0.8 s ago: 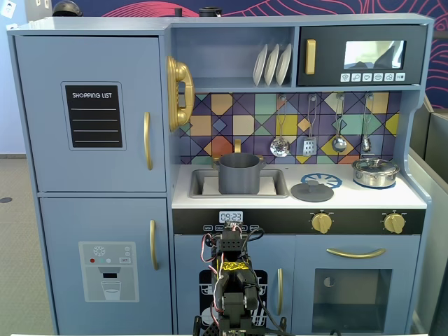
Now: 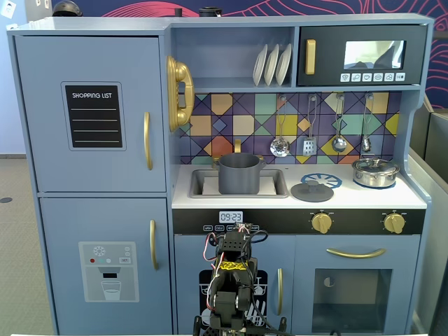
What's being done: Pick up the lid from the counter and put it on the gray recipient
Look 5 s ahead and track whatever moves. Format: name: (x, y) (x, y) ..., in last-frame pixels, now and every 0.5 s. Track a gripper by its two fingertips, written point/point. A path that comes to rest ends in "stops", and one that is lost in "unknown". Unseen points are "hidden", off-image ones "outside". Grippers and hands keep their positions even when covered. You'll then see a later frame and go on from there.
gray round lid: (312, 191) (312, 191) (312, 191) (312, 191) (312, 191) (312, 191) (312, 191) (312, 191) (311, 191) (309, 187) (294, 164)
black robot gripper: (246, 257)/(250, 257) (244, 230)/(248, 230) (241, 203)/(245, 203) (247, 182)/(256, 183) (274, 177)/(291, 182) (294, 181)/(311, 187) (304, 182)/(319, 188) (307, 182)/(321, 187) (308, 182)/(320, 187) (306, 178)/(317, 182) (289, 156)/(300, 159)

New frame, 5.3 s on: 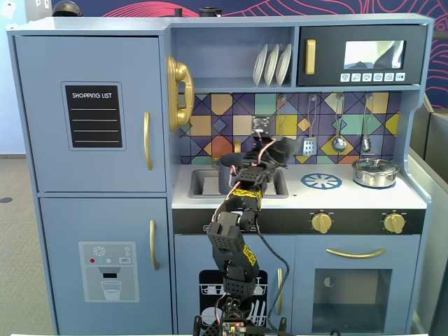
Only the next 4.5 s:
gray round lid: (277, 148) (253, 151) (242, 155) (241, 158) stops
black robot gripper: (272, 142)/(283, 145) (248, 145)/(259, 146) (236, 148)/(247, 149) (235, 150)/(246, 151) (229, 152)/(246, 153) (223, 148)/(251, 150) (223, 181)/(242, 182) (234, 237)/(240, 238) (236, 258)/(240, 258) (237, 256)/(241, 256)

